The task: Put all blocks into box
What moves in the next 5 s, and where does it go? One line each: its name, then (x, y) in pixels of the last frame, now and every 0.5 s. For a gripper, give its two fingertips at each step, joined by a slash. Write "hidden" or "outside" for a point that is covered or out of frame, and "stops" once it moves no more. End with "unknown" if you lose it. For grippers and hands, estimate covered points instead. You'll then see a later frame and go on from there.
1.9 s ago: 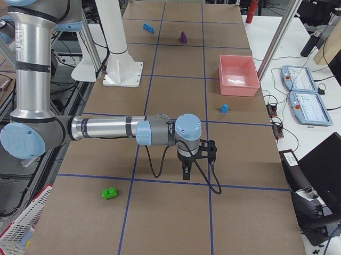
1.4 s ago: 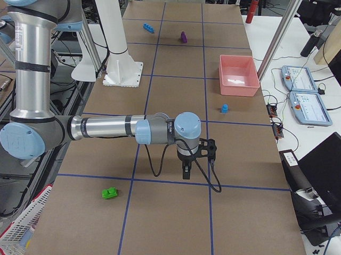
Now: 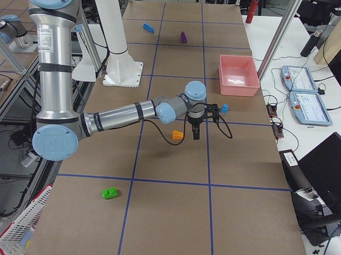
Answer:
orange block: (177, 135) (177, 135) (177, 135) (180, 132) (187, 123) (194, 115) (202, 103) (207, 95) (213, 87) (220, 78) (228, 69)
robot's left gripper: outside/(197, 1) outside/(198, 4) (200, 1)/(198, 5) (201, 2)/(198, 6) (201, 9)/(198, 13) (198, 19)/(192, 23) (192, 29)/(184, 31) (189, 32)/(180, 34) (188, 33)/(180, 35) (186, 35)/(180, 37) (183, 35)/(180, 36)
robot's right gripper: (195, 124)/(197, 139) (185, 120)/(186, 134) (177, 126)/(178, 139) (176, 131)/(177, 141) (181, 129)/(181, 134) (191, 113)/(191, 118) (199, 100)/(200, 105) (207, 91)/(207, 96) (212, 82)/(212, 87) (219, 73)/(219, 78) (226, 65)/(226, 70)

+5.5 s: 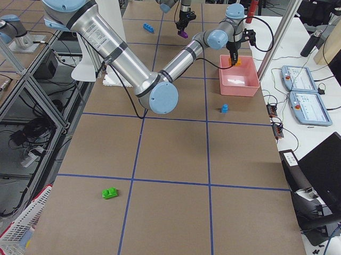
orange block: (235, 62) (238, 73) (236, 78) (233, 82) (233, 82) (233, 82) (233, 82) (233, 82) (233, 82) hidden hidden
purple block: (183, 34) (191, 28) (201, 24) (211, 24) (224, 37) (237, 50) (241, 56) (239, 65) (237, 73) hidden hidden
small blue block: (224, 108) (224, 108) (224, 108) (224, 108) (224, 108) (224, 108) (224, 108) (225, 109) (226, 108) (228, 102) (231, 95)
robot's left gripper: (182, 31)/(180, 32) (188, 27)/(186, 27) (199, 22)/(197, 23) (209, 23)/(208, 24) (221, 38)/(222, 38) (233, 52)/(234, 54) (236, 59)/(237, 61) (237, 60)/(238, 61) (236, 57)/(239, 62) (236, 56)/(240, 61) (230, 52)/(234, 56)
robot's right gripper: (234, 62)/(235, 66) (236, 72)/(237, 75) (237, 76)/(239, 80) (238, 66)/(241, 75) (231, 76)/(235, 86) (227, 89)/(233, 99) (227, 100)/(232, 111) (226, 102)/(231, 112) (224, 103)/(228, 113) (226, 105)/(229, 111) (231, 98)/(233, 102)

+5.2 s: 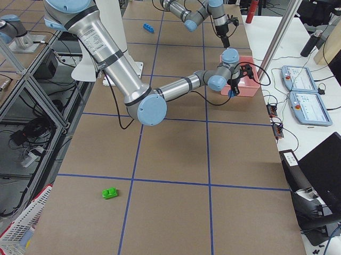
small blue block: (232, 93) (234, 84) (237, 74) hidden hidden hidden hidden hidden hidden hidden hidden
robot's left gripper: (226, 48)/(228, 53) (211, 34)/(210, 40) (196, 25)/(191, 32) (184, 18)/(177, 24) (170, 12)/(164, 17) (164, 10)/(159, 14) (159, 16)/(154, 20) (155, 20)/(149, 23) (153, 22)/(147, 25) (151, 24)/(145, 28) (150, 26)/(145, 29)
robot's right gripper: (234, 92)/(236, 96) (238, 74)/(239, 78) (240, 70)/(241, 74) (240, 69)/(241, 74) (236, 60)/(238, 70) (231, 59)/(232, 68) (226, 64)/(227, 73) (217, 70)/(218, 80) (204, 77)/(206, 89) (202, 88)/(204, 101) (201, 94)/(204, 108)

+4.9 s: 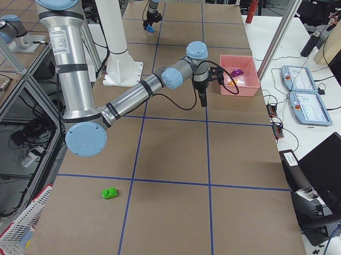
long blue block: (149, 28) (148, 27) (147, 25) (148, 25) (156, 29) (165, 33) (171, 34) (176, 36) (178, 36) stops
robot's left gripper: (150, 26)/(145, 29) (150, 25)/(145, 28) (149, 26)/(146, 28) (147, 23)/(145, 24) (148, 24)/(146, 25) (163, 32)/(162, 33) (175, 33)/(174, 33) (177, 35)/(176, 35) stops
robot's right gripper: (201, 93)/(204, 107) (201, 95)/(204, 109) (201, 96)/(204, 110) (198, 101)/(201, 116) (186, 124)/(190, 139) (169, 145)/(171, 161) (148, 160)/(149, 177) (134, 171)/(137, 188) (124, 176)/(127, 192) (116, 176)/(118, 193) (113, 178)/(114, 195)

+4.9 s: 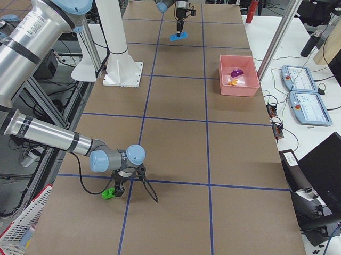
long blue block: (178, 37) (181, 38) (183, 39) (187, 43) (196, 49) (212, 58) (224, 61) (233, 63) (231, 69) (228, 75) (228, 78)
green block: (110, 193) (109, 193) (109, 192) (106, 191) (107, 190) (117, 189) (135, 183) (155, 176) (178, 157) (200, 138) (215, 118)
robot's left gripper: (179, 36)/(178, 37) (179, 36)/(178, 37) (181, 37)/(180, 38) (189, 44)/(188, 44) (196, 50)/(196, 51) (210, 58)/(211, 59) (223, 58)/(225, 58) (231, 62)/(235, 61) (230, 63)/(236, 62) (232, 55)/(242, 54) (238, 39)/(248, 39)
robot's right gripper: (113, 177)/(115, 193) (112, 181)/(113, 198) (111, 188)/(112, 194) (109, 188)/(110, 194) (105, 185)/(106, 191) (117, 185)/(118, 192) (135, 180)/(136, 187) (159, 170)/(160, 177) (179, 157)/(180, 164) (201, 137)/(204, 144) (219, 107)/(221, 113)

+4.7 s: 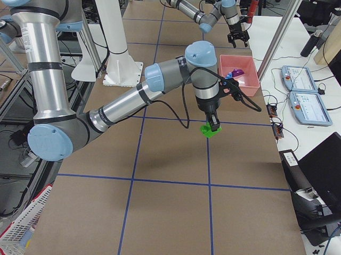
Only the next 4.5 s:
green block: (210, 130) (220, 107) (229, 85) (237, 66) (237, 68) (235, 72) (233, 76) (232, 79) stops
robot's left gripper: (235, 48)/(245, 48) (238, 30)/(247, 31) (236, 19)/(241, 24) (231, 15)/(232, 21) (226, 13)/(225, 19) (220, 12)/(219, 18) (216, 10)/(213, 16) (214, 2)/(209, 8) outside/(207, 1) outside/(204, 0)
robot's right gripper: (212, 124)/(214, 130) (222, 93)/(224, 98) (229, 66)/(230, 71) (239, 63)/(239, 67) (238, 66)/(238, 70) (239, 63)/(239, 71) (237, 59)/(237, 68) (233, 75)/(235, 84) (223, 113)/(229, 127) (201, 149)/(205, 167)

